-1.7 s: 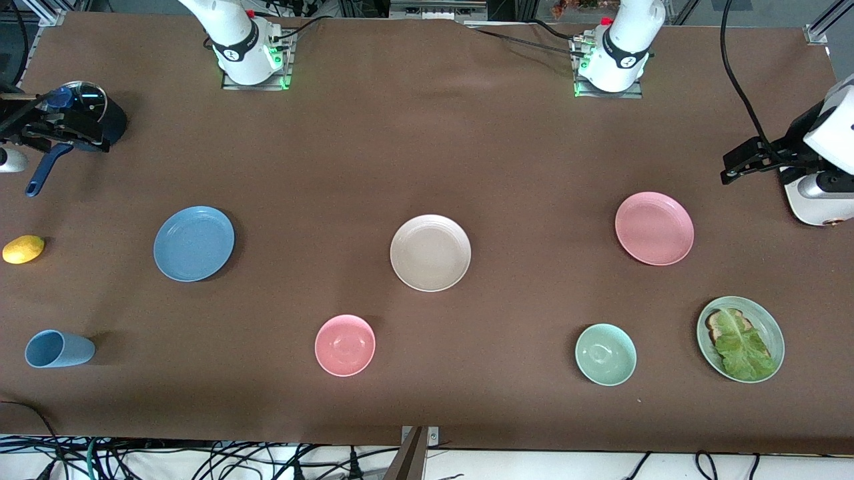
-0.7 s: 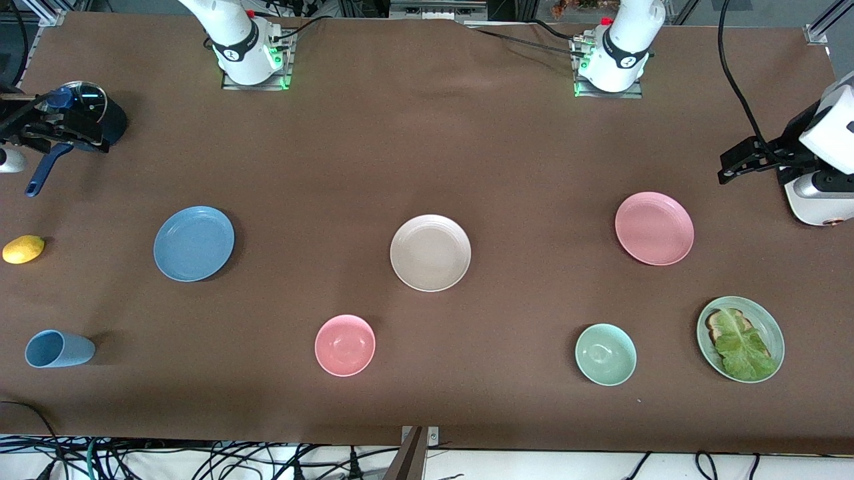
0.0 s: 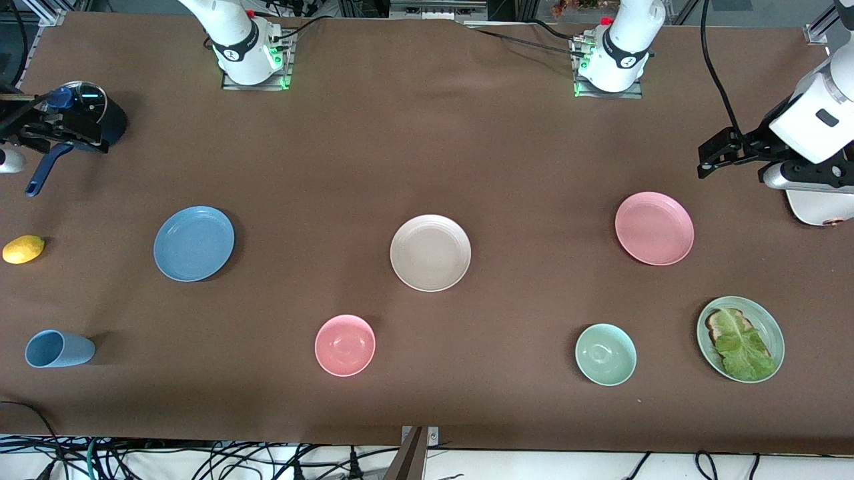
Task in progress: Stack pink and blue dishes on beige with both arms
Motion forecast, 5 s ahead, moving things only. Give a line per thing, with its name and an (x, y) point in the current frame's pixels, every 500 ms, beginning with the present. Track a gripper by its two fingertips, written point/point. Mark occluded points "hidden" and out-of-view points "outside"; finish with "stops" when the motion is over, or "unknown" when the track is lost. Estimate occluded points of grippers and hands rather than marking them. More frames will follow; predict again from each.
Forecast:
robot's left gripper: (702, 172)/(758, 176) (703, 187)/(755, 189) (724, 203)/(772, 201) (713, 220)/(757, 219) (705, 227)/(743, 229) (717, 228)/(753, 232) (701, 233)/(734, 238) (691, 227)/(722, 234) (685, 229)/(714, 237) (681, 230)/(709, 237) (678, 230)/(706, 237)

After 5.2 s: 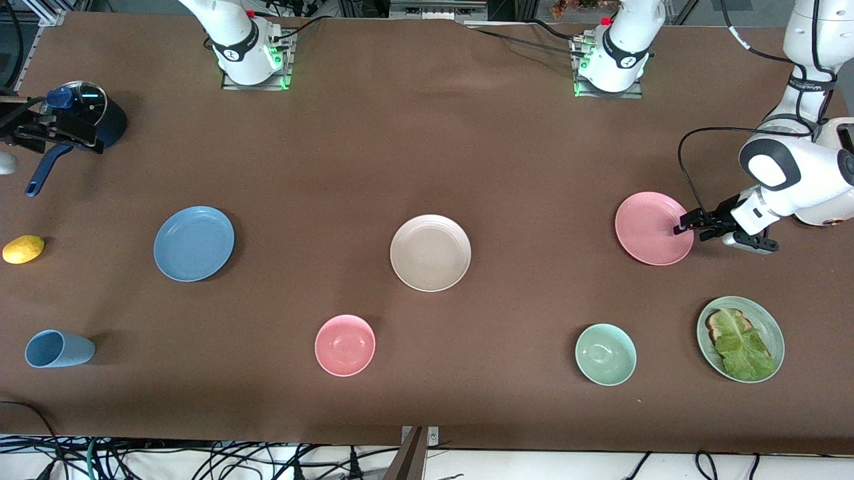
pink plate: (654, 228) (654, 228) (653, 228) (653, 229) (655, 231) (628, 240) (595, 246) (552, 250) (506, 249) (476, 247) (457, 248)
robot's left gripper: (677, 231)/(701, 237) (679, 233)/(694, 237) (686, 235)/(688, 235) (689, 235)/(690, 236) (693, 236)/(695, 237) (669, 240)/(671, 241) (634, 240)/(636, 240) (591, 240)/(593, 239) (541, 237)/(543, 237) (511, 233)/(512, 233) (492, 232)/(494, 231)

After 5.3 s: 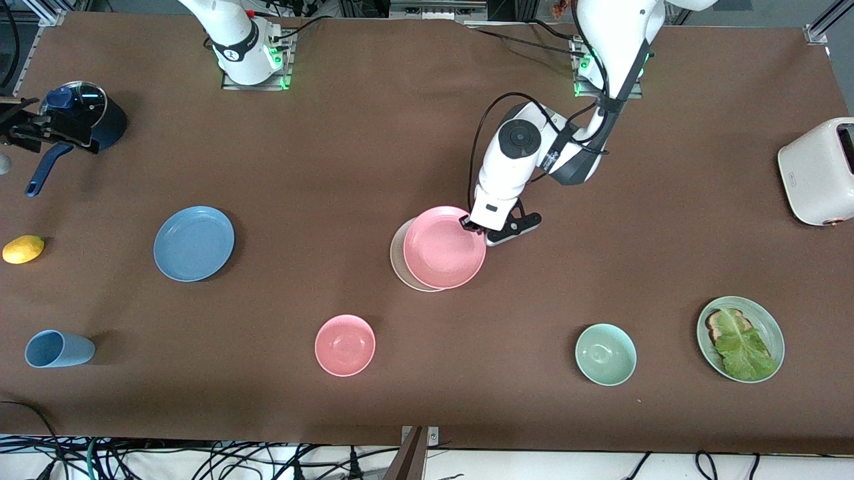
blue plate: (194, 244) (194, 244) (194, 244) (194, 244) (194, 244) (194, 244) (194, 244) (194, 244) (193, 250) (195, 251) (229, 253)
robot's left gripper: (478, 230)/(480, 229) (468, 232)/(470, 231) (467, 235)/(471, 234) (462, 247)/(487, 236) (523, 256)/(560, 250) (617, 251)/(662, 254) (690, 229)/(738, 231) (727, 199)/(781, 199) (735, 192)/(787, 192) (739, 186)/(792, 187) (739, 174)/(793, 175)
robot's right gripper: (44, 149)/(98, 150) (45, 149)/(98, 150) (43, 150)/(96, 152) (64, 162)/(113, 164) (103, 191)/(146, 193) (125, 223)/(159, 228) (139, 229)/(164, 235) (152, 238)/(169, 243) (162, 242)/(163, 242) (163, 239)/(164, 239) (189, 238)/(190, 239)

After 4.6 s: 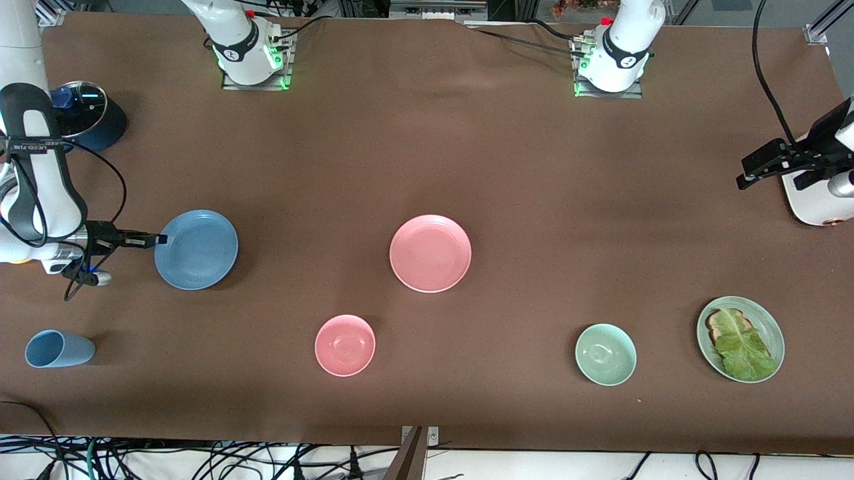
blue plate: (196, 249) (235, 253) (315, 257) (380, 254) (415, 246) (427, 246) stops
robot's left gripper: (741, 183)/(794, 183) (739, 170)/(793, 172) (729, 162)/(783, 165) stops
robot's right gripper: (165, 238)/(166, 238) (200, 238)/(201, 239) (269, 238)/(270, 239) (352, 236)/(353, 236) (374, 237)/(375, 237) (386, 240)/(388, 240) (386, 242)/(388, 242) (372, 249)/(392, 249) (284, 242)/(326, 245) (205, 228)/(252, 231) (112, 179)/(165, 183)

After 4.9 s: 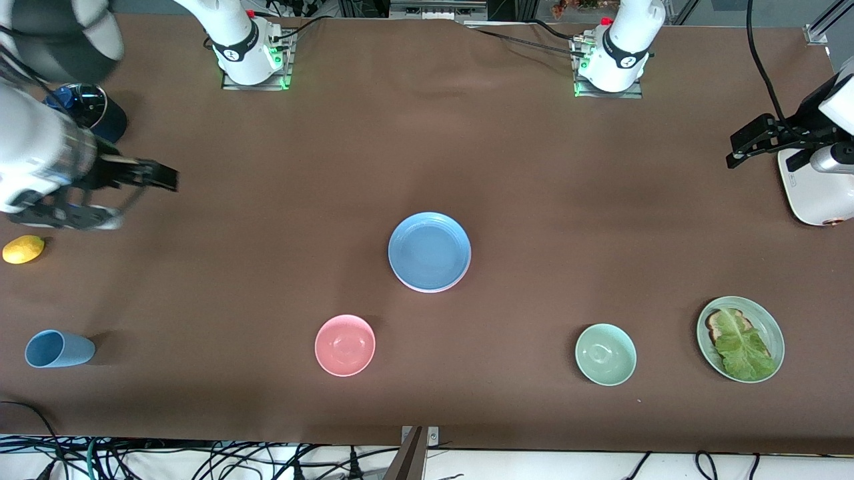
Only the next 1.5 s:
robot's right gripper: (125, 184)/(177, 188) (57, 149)/(108, 154) (68, 147)/(120, 149) (69, 149)/(122, 151)

